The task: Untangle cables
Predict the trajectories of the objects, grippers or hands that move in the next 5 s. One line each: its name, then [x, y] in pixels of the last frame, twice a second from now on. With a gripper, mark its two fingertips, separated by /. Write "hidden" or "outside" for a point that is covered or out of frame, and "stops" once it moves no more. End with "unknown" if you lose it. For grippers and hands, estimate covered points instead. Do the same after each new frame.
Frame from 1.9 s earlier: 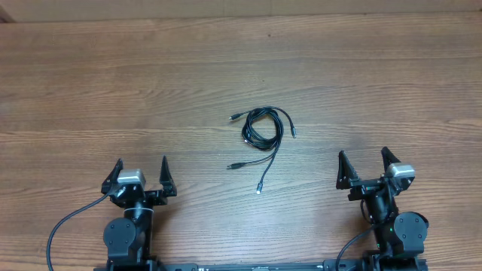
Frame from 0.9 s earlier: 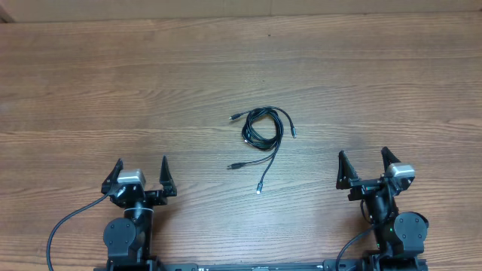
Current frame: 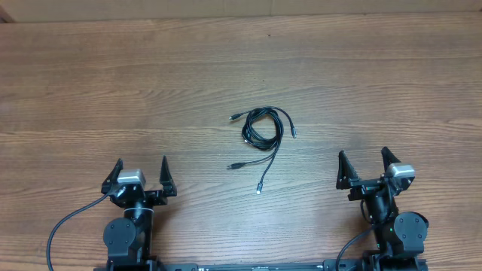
coiled black cable bundle: [263, 135] [263, 135] [263, 135] [263, 135] [263, 135] [263, 135] [263, 135] [263, 135] [261, 136] [257, 137] [253, 138]
robot's left gripper: [124, 162]/[163, 158] [124, 162]/[163, 158] [124, 162]/[163, 158] [124, 162]/[163, 158] [136, 149]/[177, 156] [147, 151]/[185, 160] [157, 134]/[194, 139] [223, 112]/[254, 132] [236, 102]/[262, 118] [246, 105]/[257, 117] [250, 117]/[250, 117]

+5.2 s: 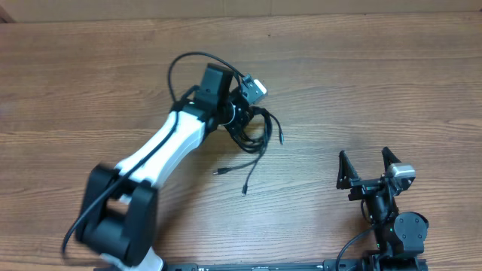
coiled black cable bundle: [252, 139] [249, 139] [247, 139] [244, 140] [237, 148] [239, 154] [240, 155] [248, 156] [255, 158] stops
robot's left gripper: [248, 111]/[248, 111] [234, 124]/[248, 137] [221, 133]/[241, 135] [229, 131]/[231, 131] [224, 138]/[225, 139] [227, 143]/[229, 144] [228, 142]/[229, 143] [226, 137]/[246, 148] [236, 121]/[257, 136] [246, 127]/[260, 140] [252, 138]/[254, 139]
robot's right gripper: [343, 152]/[382, 148] [343, 153]/[382, 148] [343, 153]/[382, 148] [343, 153]/[382, 148] [343, 153]/[382, 148] [343, 152]/[382, 148] [343, 153]/[382, 148] [337, 155]/[374, 148] [326, 163]/[336, 161] [327, 163]/[334, 162] [325, 162]/[332, 164]

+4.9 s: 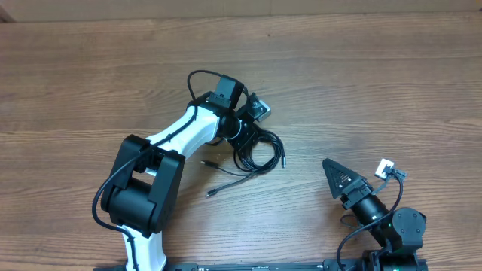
coiled black cable bundle: [255, 157] [252, 155] [259, 142] [260, 141] [265, 147] [267, 153] [264, 154] [259, 154] [255, 153] [273, 182] [273, 187]
robot's left gripper: [250, 136]/[255, 141] [253, 138]/[253, 138] [256, 115]/[256, 116] [256, 116]/[257, 116] [269, 124]/[269, 124] [269, 132]/[269, 133] [276, 137]/[276, 137] [284, 145]/[284, 146] [292, 149]/[292, 150] [270, 130]/[271, 130] [236, 114]/[243, 116]
robot's right gripper: [325, 162]/[332, 164] [326, 162]/[332, 164] [322, 152]/[322, 162] [297, 148]/[293, 164] [290, 137]/[285, 152] [295, 132]/[290, 145] [294, 136]/[291, 143] [294, 138]/[292, 142] [295, 136]/[293, 139] [305, 159]/[305, 175] [306, 148]/[305, 178]

